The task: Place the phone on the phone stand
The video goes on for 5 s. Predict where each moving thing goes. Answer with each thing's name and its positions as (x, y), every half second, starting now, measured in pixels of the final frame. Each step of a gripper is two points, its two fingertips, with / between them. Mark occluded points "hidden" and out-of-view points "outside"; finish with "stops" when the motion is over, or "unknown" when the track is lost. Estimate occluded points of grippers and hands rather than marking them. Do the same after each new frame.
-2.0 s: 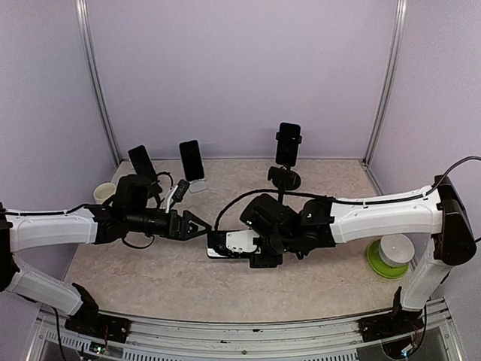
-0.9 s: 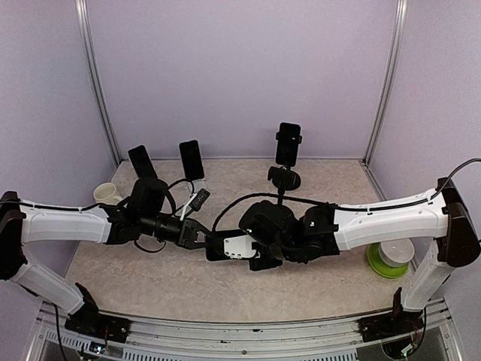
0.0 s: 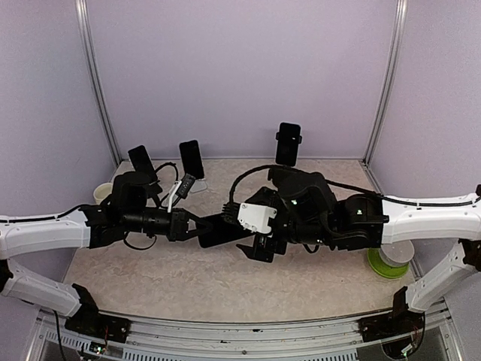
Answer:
black phone with blue edge: (225, 229) (218, 214) (210, 206) (209, 201) (215, 201) (225, 209) (228, 206) (229, 206) (244, 201) (260, 196) (283, 197)
robot's left gripper: (211, 227)/(212, 227) (199, 216)/(200, 216) (189, 210)/(189, 210) (185, 208)/(185, 209) (192, 210)/(192, 211) (205, 217)/(206, 218) (209, 214)/(209, 215) (211, 213)/(211, 214) (206, 202)/(210, 214) (193, 183)/(205, 200) (218, 174)/(231, 188)
robot's right gripper: (239, 244)/(249, 202) (258, 197)/(277, 163) (266, 186)/(279, 166) (262, 181)/(264, 168) (252, 184)/(248, 177) (246, 184)/(239, 176) (243, 180)/(239, 176) (241, 176)/(240, 175) (235, 179)/(234, 177) (253, 171)/(254, 169) (283, 171)/(285, 170)

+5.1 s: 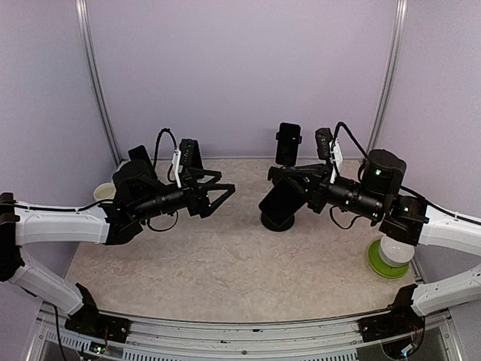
black phone with blue edge: (286, 197) (302, 212) (309, 220) (309, 221) (309, 223) (307, 226) (307, 226) (307, 226) (307, 226) (307, 226) (301, 225)
black round-base phone stand: (279, 202) (279, 202) (279, 202) (279, 202) (279, 202) (279, 203) (279, 203) (279, 203) (279, 204) (279, 207) (276, 214)
robot's left gripper: (220, 174)/(233, 188) (245, 171)/(257, 182) (258, 175)/(268, 182) (264, 175)/(273, 181) (271, 175)/(277, 180) (270, 176)/(272, 179) (271, 177)/(273, 181) (273, 176)/(274, 181) (273, 175)/(275, 182) (274, 178)/(275, 181) (272, 181)/(272, 185)
robot's right gripper: (285, 172)/(287, 171) (301, 191)/(303, 190) (306, 196)/(309, 195) (306, 197)/(308, 196) (305, 200)/(307, 199) (305, 202)/(307, 201) stops

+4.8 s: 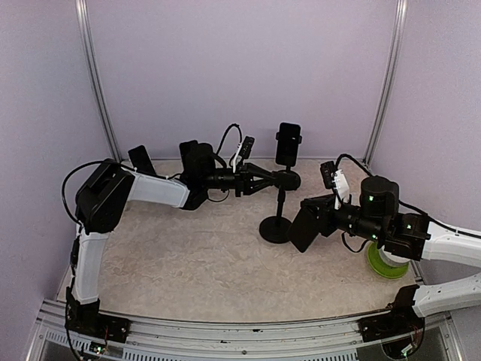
black phone with blue edge: (307, 226) (295, 223) (277, 226) (270, 226) stops
black round-base phone stand: (278, 209) (274, 219) (274, 234) (272, 245) (270, 249) (269, 251) (269, 251) (269, 251) (268, 250) (265, 248) (265, 247)
robot's left gripper: (274, 178)/(275, 181) (267, 188)/(267, 191) (273, 207)/(273, 211) (270, 213)/(269, 218) (268, 217)/(267, 221) (268, 218)/(266, 223) (267, 220)/(266, 224) (267, 218)/(265, 222) (259, 216)/(258, 220) (255, 217)/(254, 221) (251, 212)/(251, 219)
robot's right gripper: (303, 203)/(305, 202) (288, 200)/(289, 198) (263, 206)/(264, 204) (258, 209)/(258, 207) (260, 208)/(260, 205) (262, 210)/(262, 208) (261, 215)/(261, 212) (263, 213)/(262, 211) stops

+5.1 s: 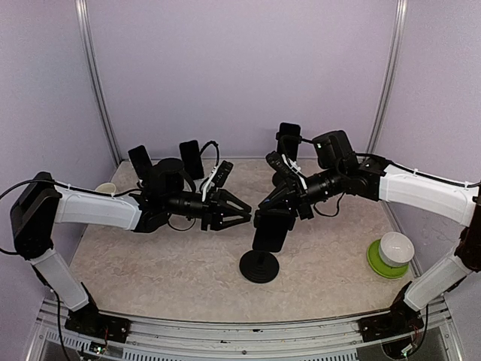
black phone with blue edge: (271, 228) (265, 232) (258, 238) stops
robot's left gripper: (251, 211)/(250, 219) (248, 206)/(247, 222) (230, 203)/(234, 224) (219, 196)/(226, 217) (215, 202)/(225, 222) (226, 219)/(235, 241) (234, 221)/(241, 242) (243, 226)/(246, 243) (246, 233)/(246, 240) (246, 230)/(247, 236) (244, 228)/(245, 233)
robot's right gripper: (262, 210)/(262, 208) (253, 212)/(252, 210) (240, 224)/(240, 219) (237, 229)/(238, 213) (248, 225)/(248, 202) (269, 240)/(272, 213) (277, 245)/(279, 221) (277, 243)/(279, 224) (277, 241)/(278, 231) (276, 236)/(276, 230) (273, 235)/(273, 230)

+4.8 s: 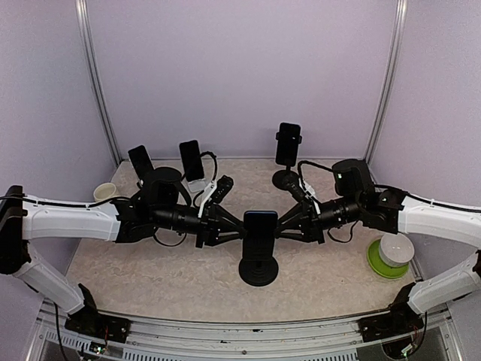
black phone with blue edge: (259, 236) (260, 236) (260, 235) (261, 235) (257, 237) (253, 239) (255, 237) (278, 214) (305, 188) (323, 168) (331, 162)
black round-base phone stand: (259, 254) (259, 254) (259, 254) (259, 253) (256, 256) (253, 258) (254, 256) (279, 234) (306, 208) (323, 189) (331, 182)
robot's left gripper: (245, 229)/(246, 234) (245, 228)/(246, 232) (247, 226)/(248, 230) (248, 228)/(250, 232) (247, 229)/(249, 233) (241, 241)/(250, 253) (221, 214)/(232, 232) (204, 202)/(215, 219) (197, 202)/(209, 218) (197, 202)/(209, 218) (192, 203)/(205, 218)
robot's right gripper: (274, 234)/(274, 228) (273, 236)/(273, 231) (274, 233)/(275, 229) (276, 232)/(276, 228) (276, 231)/(277, 227) (266, 238)/(266, 234) (270, 235)/(271, 230) (293, 209)/(295, 206) (319, 184)/(322, 183) (336, 164)/(340, 163) (350, 155)/(353, 154)

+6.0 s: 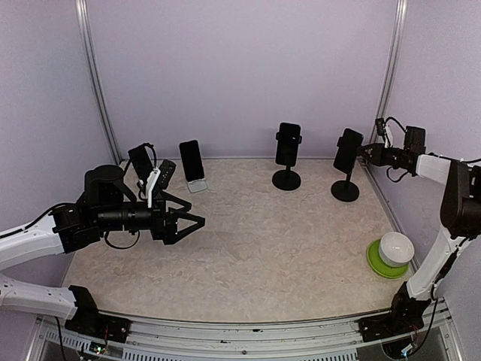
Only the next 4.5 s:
robot's left gripper: (191, 206)/(203, 221) (190, 205)/(203, 221) (189, 203)/(201, 219) (189, 204)/(201, 220) (191, 204)/(203, 220) (191, 201)/(204, 217) (191, 196)/(203, 212) (191, 196)/(203, 212) (187, 192)/(200, 207) (178, 186)/(196, 199)
robot's right gripper: (359, 149)/(362, 149) (359, 149)/(362, 149) (360, 147)/(366, 146) (361, 145)/(370, 144) (360, 150)/(370, 149) (362, 151)/(373, 150) (364, 152)/(375, 150) (364, 152)/(377, 150) (365, 145)/(386, 146) (371, 151)/(395, 153)

